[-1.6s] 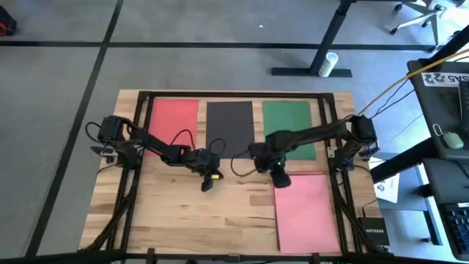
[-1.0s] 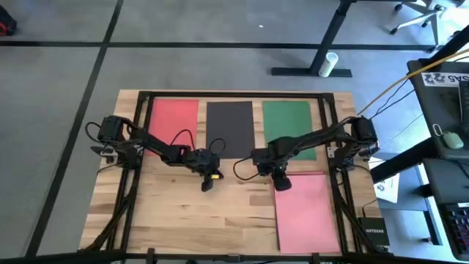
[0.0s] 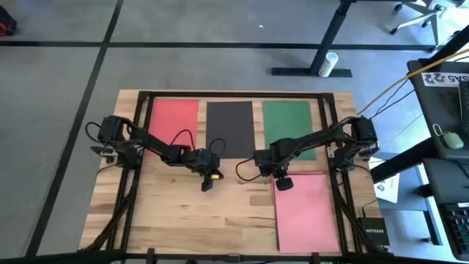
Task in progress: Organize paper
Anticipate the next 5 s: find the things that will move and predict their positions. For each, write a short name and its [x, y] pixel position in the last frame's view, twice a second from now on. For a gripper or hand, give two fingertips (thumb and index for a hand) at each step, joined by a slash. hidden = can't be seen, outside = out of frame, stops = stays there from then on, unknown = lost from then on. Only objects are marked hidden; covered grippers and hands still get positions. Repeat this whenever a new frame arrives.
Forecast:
pink paper sheet: [305, 213] [298, 208] [291, 204] [291, 204] [291, 204] [291, 204] [291, 204] [289, 202] [276, 194] stops
left gripper: [223, 177]/[221, 174] [227, 185]/[227, 183] [232, 194]/[232, 191] [238, 189]/[238, 187] [244, 186]/[245, 182] [250, 189]/[252, 181] [256, 193]/[259, 180] [254, 188]/[255, 185] [245, 183]/[246, 180] [246, 187]/[247, 182] [246, 190]/[249, 185]
right gripper: [278, 176]/[278, 174] [269, 174]/[268, 172] [259, 172]/[258, 170] [261, 159]/[260, 155] [264, 147]/[263, 142] [271, 137]/[271, 133] [278, 127]/[278, 124] [282, 125]/[282, 122] stops

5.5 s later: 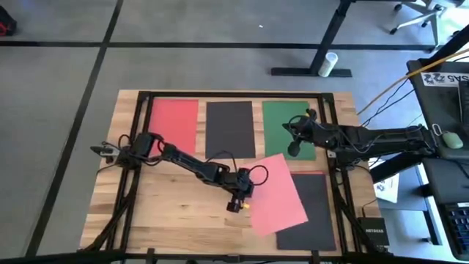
pink paper sheet: [270, 194] [260, 195] [254, 195] [253, 197] [253, 199] [251, 202] [246, 206] [240, 206] [237, 201] stops
left gripper: [247, 194]/[250, 187] [237, 194]/[240, 188] [235, 200]/[238, 192] [239, 211]/[243, 202] [241, 215]/[243, 208] [240, 213]/[242, 208] [234, 217]/[236, 212] [233, 218]/[235, 214] [235, 218]/[237, 215] [226, 220]/[228, 214] [213, 221]/[216, 210]

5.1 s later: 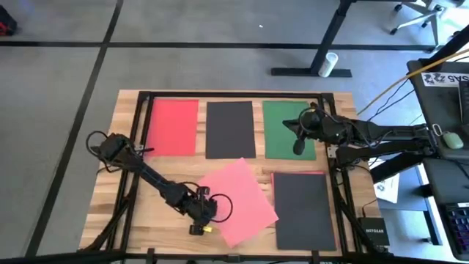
pink paper sheet: [237, 201] [237, 201] [237, 197] [226, 196] [215, 195] [209, 194] [209, 194] [207, 199] [193, 203] [184, 205] [184, 205]
left gripper: [210, 221]/[214, 209] [207, 209]/[210, 201] [222, 210]/[224, 207] [212, 217]/[213, 213] [201, 223]/[203, 219] [193, 224]/[196, 219] [230, 210]/[232, 207] [224, 226]/[226, 222] [203, 232]/[206, 229] [183, 235]/[186, 231] [176, 228]/[179, 224]

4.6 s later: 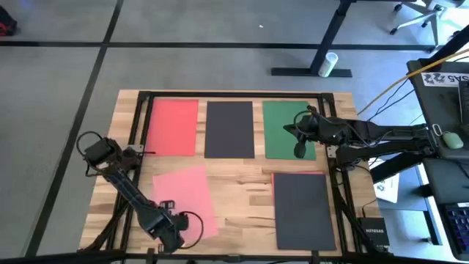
pink paper sheet: [184, 205] [184, 205] [184, 205] [187, 202] [189, 201] [185, 204] [181, 207] [169, 206] stops
left gripper: [179, 234]/[182, 230] [176, 227]/[179, 223] [183, 208]/[185, 205] [186, 208]/[189, 205] [190, 210]/[192, 207] [192, 221]/[195, 218] [195, 232]/[198, 229] [187, 232]/[190, 229] [183, 229]/[186, 226] [187, 211]/[189, 208] [190, 207]/[192, 204]

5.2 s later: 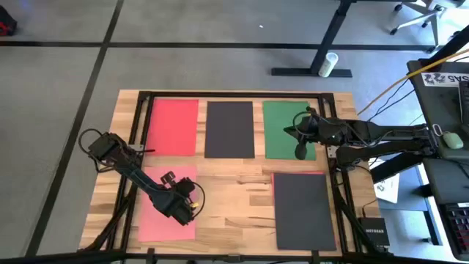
left gripper: [191, 207]/[193, 204] [191, 212]/[193, 209] [191, 226]/[193, 222] [209, 215]/[210, 212] [226, 205]/[227, 202] [230, 198]/[231, 196] [231, 194]/[232, 192] [231, 192]/[232, 190] [219, 185]/[219, 182] stops
right gripper: [283, 131]/[283, 128] [283, 131]/[283, 128] [283, 133]/[283, 131] [280, 150]/[279, 144] [278, 167]/[275, 157] [277, 172]/[275, 163] [277, 174]/[276, 167] [279, 173]/[278, 169] [281, 173]/[280, 170] [282, 173]/[282, 170] [278, 171]/[277, 169]

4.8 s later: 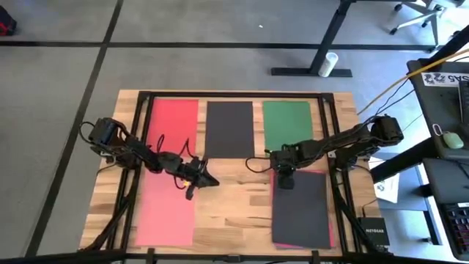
black paper sheet: [300, 208] [292, 205] [265, 179] [251, 155] [239, 136] [233, 131] stops
left gripper: [219, 185]/[219, 183] [219, 186]/[219, 184] [216, 194]/[216, 191] [214, 197]/[214, 195] [212, 201]/[212, 199] [212, 201]/[212, 198] [213, 200]/[213, 198] [213, 200]/[213, 198] [212, 201]/[212, 199] [213, 200]/[213, 198] [218, 177]/[218, 175]
right gripper: [281, 172]/[280, 169] [273, 169]/[273, 167] [262, 145]/[262, 143] [246, 124]/[246, 121] [232, 107]/[232, 105] [227, 104]/[226, 101] [224, 103]/[224, 100] [223, 102]/[222, 99] [225, 104]/[225, 99] [231, 114]/[231, 107] [237, 123]/[237, 117]
human hand: outside outside outside outside [241, 261]/[239, 252] [236, 255]/[231, 243] [231, 251]/[227, 239] [227, 246]/[224, 235] [231, 251]/[229, 241] outside outside

